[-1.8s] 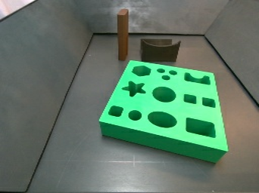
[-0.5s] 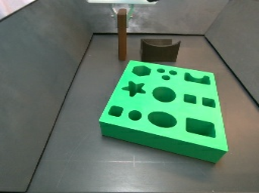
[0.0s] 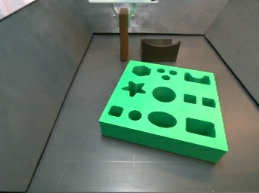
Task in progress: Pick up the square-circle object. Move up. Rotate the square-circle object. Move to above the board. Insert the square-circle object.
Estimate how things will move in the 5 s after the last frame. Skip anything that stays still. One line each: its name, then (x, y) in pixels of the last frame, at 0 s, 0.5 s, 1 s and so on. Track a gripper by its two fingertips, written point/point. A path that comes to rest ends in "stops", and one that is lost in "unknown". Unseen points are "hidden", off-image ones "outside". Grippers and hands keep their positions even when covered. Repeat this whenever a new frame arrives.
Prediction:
brown square-circle peg: (124, 35) (123, 33) (119, 20) (115, 7) (113, 0) (112, 0) (112, 0) (112, 0) (113, 0) (111, 0) (112, 20)
gripper: (131, 27)/(119, 27) (130, 26)/(118, 26) (129, 10)/(117, 10) outside outside outside outside outside outside outside (112, 13)/(113, 10)

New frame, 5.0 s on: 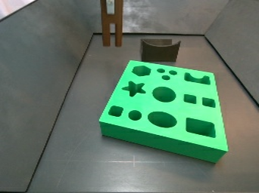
brown square-circle peg: (112, 20) (113, 31) (113, 35) stops
gripper: (112, 13)/(113, 10) (113, 30)/(114, 25) (113, 30)/(114, 26) (113, 32)/(115, 23) (112, 15)/(114, 7) (114, 6)/outside (119, 5)/outside (123, 5)/(102, 0) (125, 3)/(99, 1) (126, 3)/(98, 3) (125, 17)/(99, 16)

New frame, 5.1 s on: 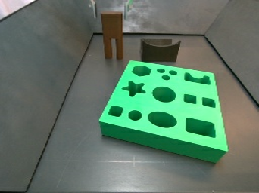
brown square-circle peg: (113, 35) (115, 24) (116, 13) (117, 5) (118, 0) (119, 0) (124, 0) (129, 0) (123, 4) (127, 52) (127, 64)
gripper: (125, 20)/(99, 19) (120, 25)/(108, 25) (123, 2)/(111, 3) outside outside outside outside outside outside (141, 41)/(118, 39) (143, 57)/(121, 54)

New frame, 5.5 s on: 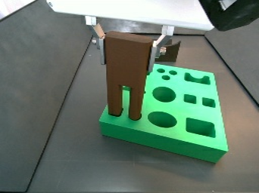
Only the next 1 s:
brown square-circle peg: (127, 77) (126, 85) (126, 93)
gripper: (141, 67)/(118, 64) (140, 68)/(117, 65) (139, 81)/(117, 78)

